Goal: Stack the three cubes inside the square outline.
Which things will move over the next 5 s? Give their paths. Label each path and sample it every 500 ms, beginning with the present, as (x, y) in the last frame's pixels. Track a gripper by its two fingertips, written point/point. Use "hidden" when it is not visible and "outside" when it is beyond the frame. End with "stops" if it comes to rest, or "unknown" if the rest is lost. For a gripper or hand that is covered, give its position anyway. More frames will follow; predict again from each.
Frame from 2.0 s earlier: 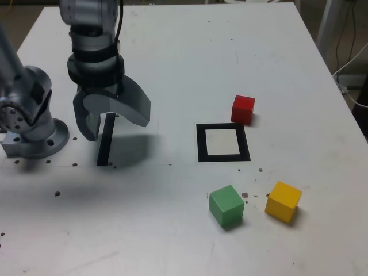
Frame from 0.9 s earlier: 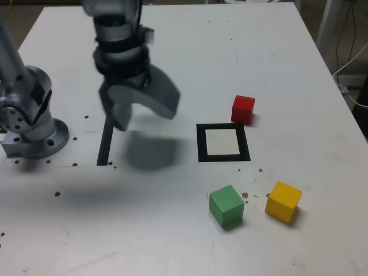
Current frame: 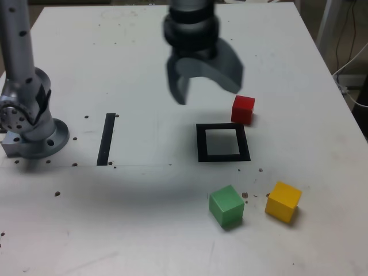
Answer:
red cube: (243, 110) (243, 110) (241, 110) (236, 109) (228, 114) (220, 123) (218, 128) (220, 131) stops
gripper: (237, 102)/(186, 96) (264, 111)/(218, 101) (242, 113)/(227, 109) (237, 116)/(224, 112) (237, 119)/(223, 115) (224, 129)/(209, 126) (227, 140)/(212, 138) (255, 145)/(208, 137) (261, 111)/(208, 108) (309, 125)/(248, 113) (324, 182)/(263, 157)

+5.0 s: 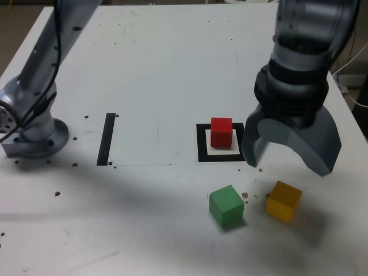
yellow cube: (283, 202) (283, 202) (283, 202) (280, 201) (257, 146) (221, 104) (225, 110) (223, 109) (223, 113) (224, 115) (226, 117)
gripper: (324, 182)/(263, 157) (318, 224)/(270, 198) (288, 216)/(271, 206) (285, 216)/(269, 207) (275, 178)/(259, 170) (227, 116)/(212, 113) (232, 122)/(217, 120) (229, 121)/(214, 120) (228, 125)/(213, 123) (260, 130)/(214, 125) (263, 114)/(212, 112)

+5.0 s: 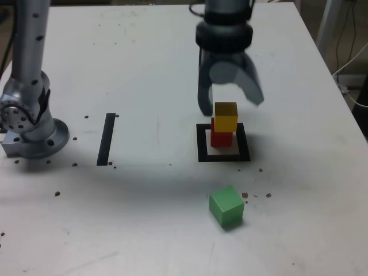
green cube: (227, 206) (227, 206) (227, 206) (227, 206) (227, 206) (227, 206) (225, 173) (224, 131) (223, 98) (225, 97) (226, 97)
gripper: (263, 114)/(212, 112) (270, 116)/(211, 110) (274, 175)/(219, 144) (267, 201)/(219, 165) (259, 221)/(218, 187) (235, 220)/(222, 208) (233, 221)/(220, 209) (225, 151)/(209, 143) (231, 106)/(214, 104) (226, 101)/(210, 100) (229, 106)/(213, 105)

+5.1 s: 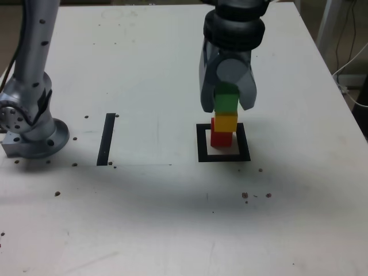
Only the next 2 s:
gripper: (231, 107)/(215, 106) (259, 110)/(214, 106) (263, 110)/(211, 105) (228, 79)/(175, 76) (155, 96)/(103, 90)

